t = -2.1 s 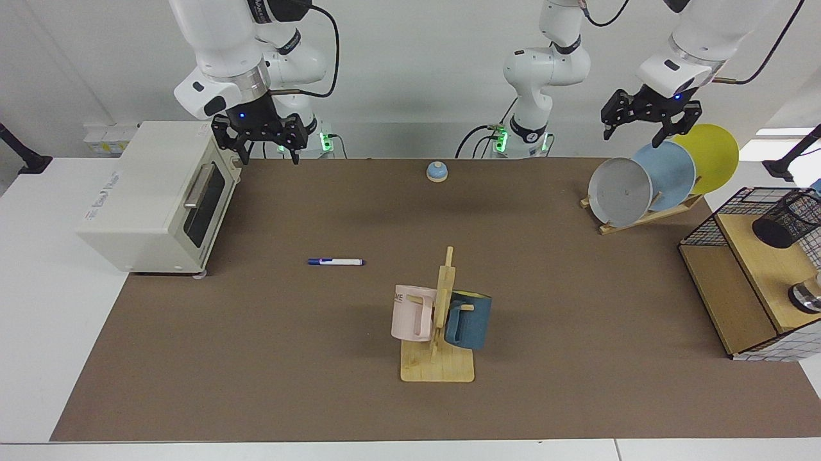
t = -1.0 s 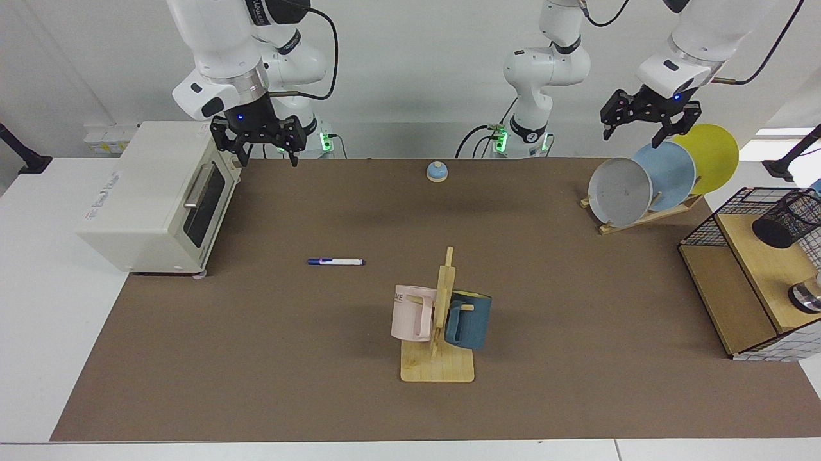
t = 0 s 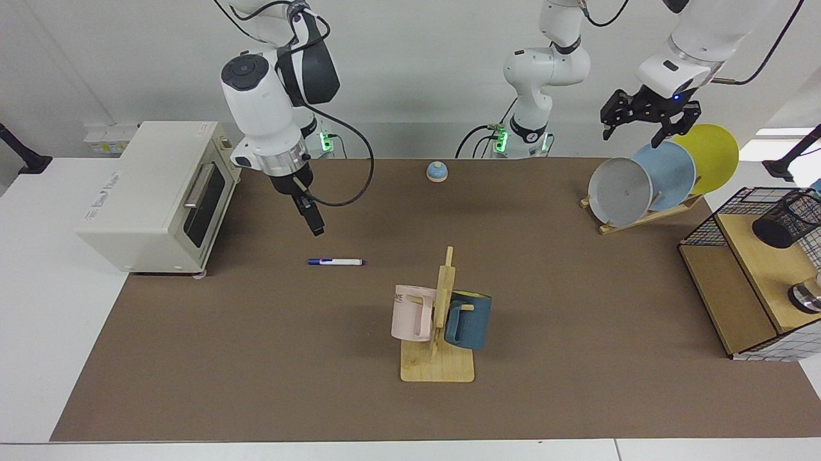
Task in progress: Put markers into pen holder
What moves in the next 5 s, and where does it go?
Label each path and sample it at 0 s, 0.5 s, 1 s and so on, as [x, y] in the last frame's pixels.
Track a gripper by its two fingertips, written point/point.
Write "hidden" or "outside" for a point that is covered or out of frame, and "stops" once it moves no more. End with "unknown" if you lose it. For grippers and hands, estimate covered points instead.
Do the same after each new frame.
blue and white marker: [335, 262] [335, 262] [335, 262] [335, 262] [335, 262] [335, 264] [334, 262] [331, 238] [337, 185] [402, 152] [460, 140]
left gripper: [312, 220]/[318, 236] [325, 248]/[328, 263] [329, 261]/[328, 278] [330, 264]/[328, 281] [330, 267]/[328, 278] [330, 267]/[330, 274] [329, 263]/[331, 268] [326, 239]/[328, 244] [334, 186]/[335, 191] [400, 153]/[401, 159] [458, 141]/[459, 148]
right gripper: [605, 140]/[654, 147] [603, 138]/[652, 146] [603, 138]/[650, 146] [601, 138]/[649, 146] [599, 137]/[647, 145] [598, 137]/[646, 145] [598, 137]/[645, 145] [597, 137]/[645, 145] [596, 137]/[643, 145] [592, 135]/[640, 145] [588, 131]/[633, 150]

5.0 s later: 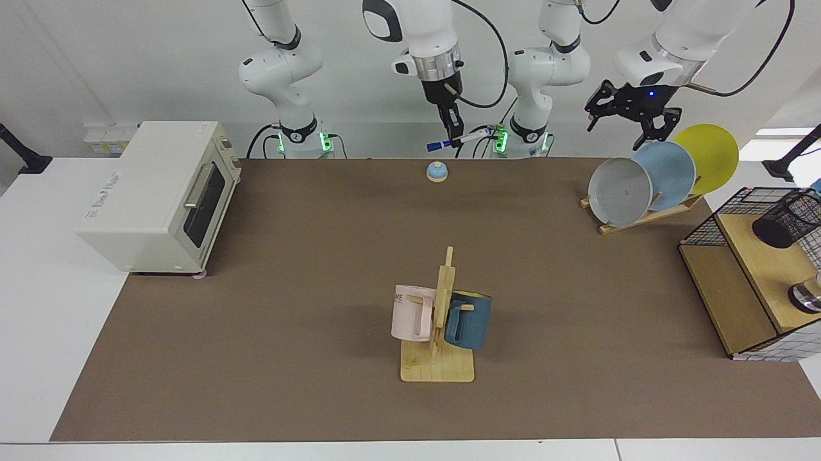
blue and white marker: [459, 140] [488, 155] [496, 163] [493, 166] [490, 171] [488, 175] [488, 178] [490, 179] [503, 180] [535, 178] [598, 175]
left gripper: [457, 141]/[458, 147] [485, 157]/[485, 163] [493, 165]/[493, 172] [490, 168]/[490, 175] [487, 172]/[487, 179] [485, 177]/[485, 183] [484, 178]/[484, 185] [453, 193]/[453, 206] [386, 189]/[395, 206] [301, 179]/[335, 192] [258, 180]/[305, 187]
right gripper: [589, 131]/[635, 150] [557, 141]/[588, 164] [530, 146]/[550, 172] [514, 157]/[527, 183] [505, 165]/[512, 184] [500, 170]/[504, 179] [499, 172]/[502, 178] [502, 172]/[505, 179] [514, 172]/[518, 178] [547, 167]/[553, 173] [613, 161]/[620, 165]

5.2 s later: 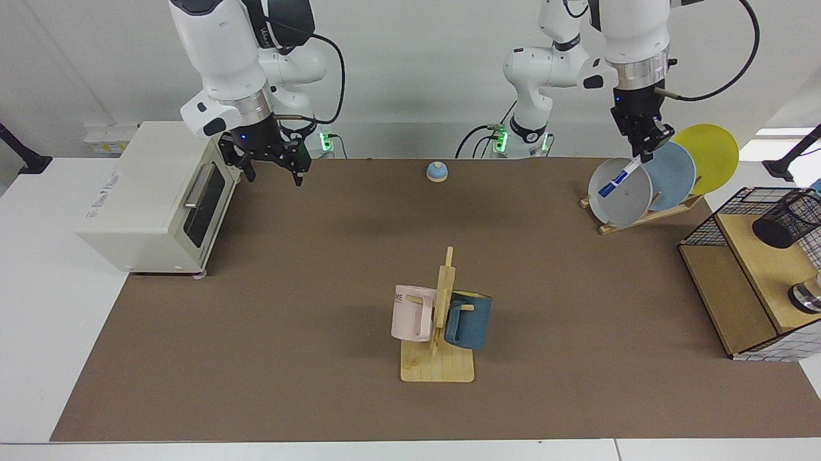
blue and white marker: [622, 174] [709, 159] [775, 141] [803, 146] [812, 154] [817, 166] hidden hidden hidden [815, 202] [812, 204]
left gripper: [250, 182]/[299, 186] [236, 180]/[286, 185] [227, 173]/[277, 178] [218, 166]/[269, 171] [210, 154]/[262, 160] [216, 154]/[266, 159] [222, 156]/[270, 161] [225, 162]/[273, 167] [226, 172]/[275, 177] stops
right gripper: [638, 159]/[645, 163] [729, 139]/[736, 141] [800, 122]/[807, 124] outside outside outside outside outside outside outside outside

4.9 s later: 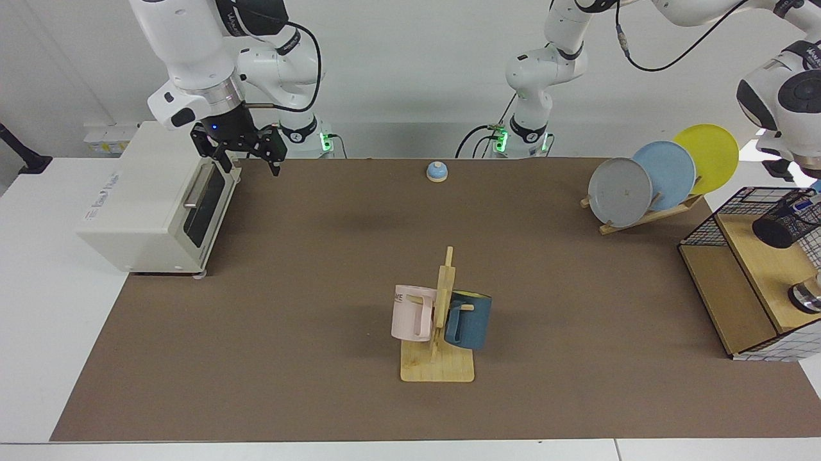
blue and white marker: [812, 204] [809, 206] [805, 207] [798, 212] [794, 217] stops
right gripper: outside outside outside [815, 207]/[820, 211] outside outside outside [776, 156]/[803, 179] [679, 151]/[732, 168] [612, 151]/[662, 162] [605, 156]/[655, 164]

